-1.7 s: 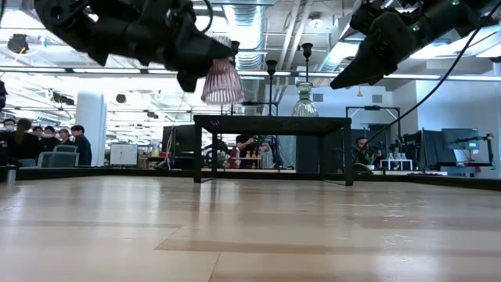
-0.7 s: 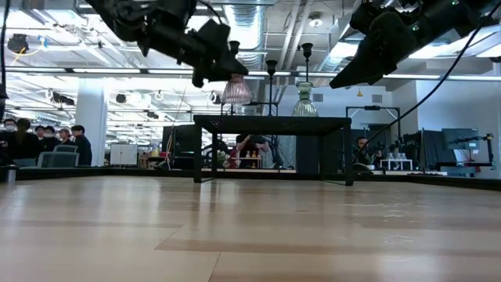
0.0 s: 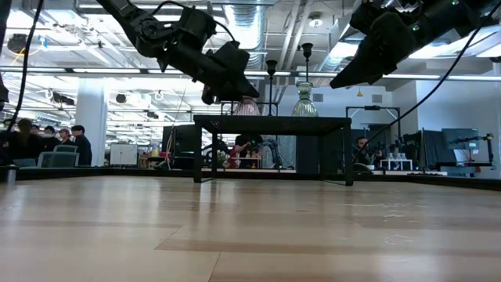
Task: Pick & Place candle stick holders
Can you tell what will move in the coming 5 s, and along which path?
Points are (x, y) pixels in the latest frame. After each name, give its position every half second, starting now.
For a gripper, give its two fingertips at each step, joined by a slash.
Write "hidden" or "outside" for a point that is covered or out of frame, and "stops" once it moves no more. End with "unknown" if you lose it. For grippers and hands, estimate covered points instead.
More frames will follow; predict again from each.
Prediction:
robot's left gripper: (252, 99)/(257, 96) (251, 100)/(257, 96) (252, 98)/(259, 94) (252, 98)/(259, 93) (248, 80)/(257, 73) (256, 56)/(261, 50) (277, 51)/(277, 50) (281, 41)/(282, 40) (286, 41)/(286, 41) (279, 70)/(279, 70) (270, 87)/(270, 87)

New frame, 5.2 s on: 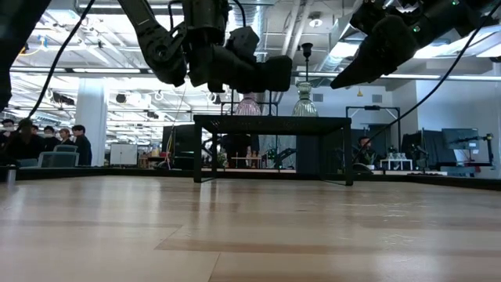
robot's left gripper: (270, 84)/(270, 84) (263, 85)/(263, 85) (262, 84)/(262, 84) (259, 85)/(259, 85) (254, 85)/(254, 85) (251, 85)/(251, 85) (264, 74)/(264, 74) (253, 54)/(253, 54) (228, 58)/(228, 58) (213, 72)/(213, 72) (213, 72)/(213, 72)
robot's right gripper: (332, 87)/(332, 87) (332, 87)/(332, 87) (332, 87)/(332, 87) (332, 87)/(332, 87) (332, 87)/(332, 87) (332, 87)/(332, 87) (329, 80)/(329, 80) (318, 64)/(318, 64) (272, 73)/(272, 73) (249, 87)/(249, 87) (248, 84)/(248, 84)

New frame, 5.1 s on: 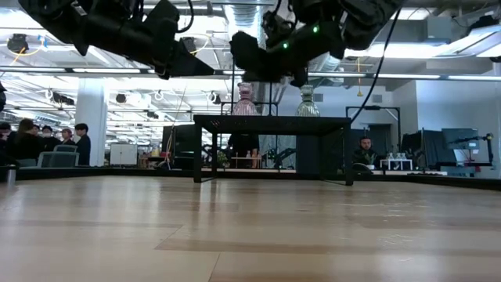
robot's right gripper: (244, 78)/(244, 78) (253, 59)/(253, 59) (296, 59)/(296, 59) (321, 70)/(321, 70) (327, 89)/(327, 89) (328, 90)/(328, 90) (332, 94)/(332, 94) (313, 110)/(313, 110) (304, 111)/(304, 111) stops

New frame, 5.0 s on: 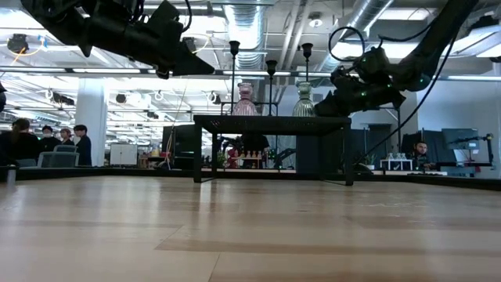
robot's left gripper: (213, 71)/(213, 71) (212, 74)/(212, 74) (212, 91)/(212, 91) (223, 102)/(223, 102) (237, 104)/(237, 104) (247, 111)/(247, 111) (248, 113)/(248, 112) (244, 111)/(244, 111) (224, 84)/(225, 84) (212, 75)/(212, 75) (210, 72)/(210, 72)
robot's right gripper: (304, 113)/(304, 113) (317, 94)/(317, 94) (323, 71)/(323, 71) (322, 57)/(322, 57) (322, 51)/(322, 51) (324, 47)/(324, 47) (324, 47)/(324, 47) (318, 57)/(318, 57) (279, 75)/(279, 75) (251, 81)/(251, 81) (249, 86)/(249, 86)

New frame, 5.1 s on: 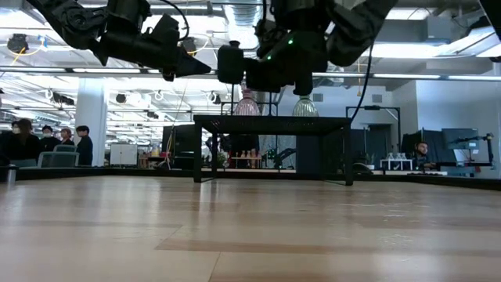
robot's left gripper: (210, 72)/(210, 71) (210, 71)/(210, 71) (210, 71)/(210, 71) (210, 71)/(210, 71) (210, 71)/(210, 71) (210, 71)/(210, 71) (210, 81)/(210, 81) (227, 90)/(228, 90) (234, 101)/(235, 101) (247, 104)/(247, 104) (249, 101)/(249, 101)
robot's right gripper: (248, 87)/(248, 87) (252, 92)/(252, 92) (246, 93)/(246, 93) (237, 93)/(237, 93) (248, 96)/(248, 96) (243, 97)/(243, 97) (239, 66)/(239, 66) (278, 56)/(278, 56) (301, 41)/(301, 41) (308, 31)/(308, 31) (310, 28)/(310, 28)

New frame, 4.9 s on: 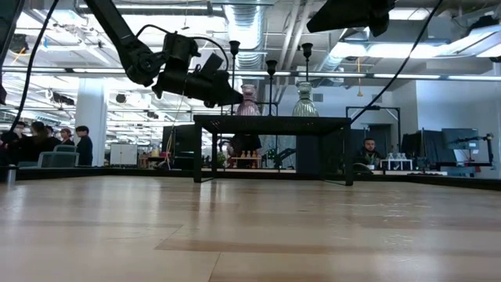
robot's left gripper: (249, 101)/(249, 101) (251, 100)/(251, 100) (253, 101)/(253, 101) (240, 98)/(240, 98) (217, 76)/(217, 76) stops
robot's right gripper: (310, 28)/(310, 28) (310, 28)/(310, 28) (310, 28)/(310, 28) (288, 71)/(288, 71) (269, 101)/(269, 101) (270, 90)/(270, 90) (262, 93)/(262, 93) (258, 89)/(258, 89) (271, 88)/(271, 88) (271, 66)/(271, 66) (308, 67)/(308, 67)

